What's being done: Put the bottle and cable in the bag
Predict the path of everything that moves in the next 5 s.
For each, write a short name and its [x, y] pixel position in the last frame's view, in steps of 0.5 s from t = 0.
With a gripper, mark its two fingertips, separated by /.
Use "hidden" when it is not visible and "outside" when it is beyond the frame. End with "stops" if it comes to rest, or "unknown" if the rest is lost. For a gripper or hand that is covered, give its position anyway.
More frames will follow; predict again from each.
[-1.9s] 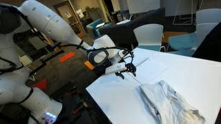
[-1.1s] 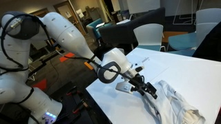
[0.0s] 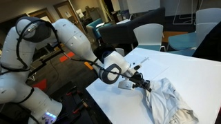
white cloth bag: [169, 105] [148, 98] [129, 92] [132, 93] [135, 95] [137, 96] stops
gripper: [151, 91]/[149, 91] [131, 85]/[131, 85] [116, 87]/[116, 87] [127, 95]/[126, 96] [125, 91]/[125, 91] [123, 80]/[117, 82] [131, 77]/[119, 76] [141, 88]/[127, 82] [147, 94]/[135, 87] [150, 94]/[140, 88] [146, 93]/[144, 91]

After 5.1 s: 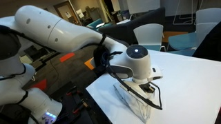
white cloth bag: [136, 97] [134, 95] [132, 82] [127, 79] [125, 81] [127, 80] [130, 92] [134, 96] [136, 99] stops
gripper: [145, 92]/[143, 91] [139, 82]/[137, 81] [132, 67]/[131, 67] [128, 55]/[126, 55] [126, 68]/[124, 68] [127, 66]/[125, 66] [132, 78]/[128, 77] [137, 82]/[127, 78] [142, 90]/[130, 83] [146, 95]/[134, 87] [150, 95]/[138, 87]

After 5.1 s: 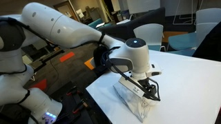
white cloth bag: [136, 99] [136, 99] [136, 99] [135, 98] [137, 90] [129, 73] [118, 64] [116, 65] [117, 71] [125, 75] [131, 84]
gripper: [150, 95]/[138, 87] [149, 96]/[138, 88] [146, 95]/[140, 91] [143, 93]/[142, 92] [140, 80]/[138, 79] [127, 61]/[126, 61] [118, 52]/[117, 52] [114, 53]/[114, 54] [115, 58]/[115, 59] [120, 57]/[119, 61] [123, 52]/[119, 62]

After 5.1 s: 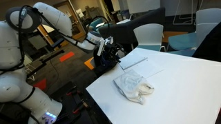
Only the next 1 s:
gripper: [125, 53]/[120, 62] [131, 53]/[123, 61] [130, 51]/[123, 59]

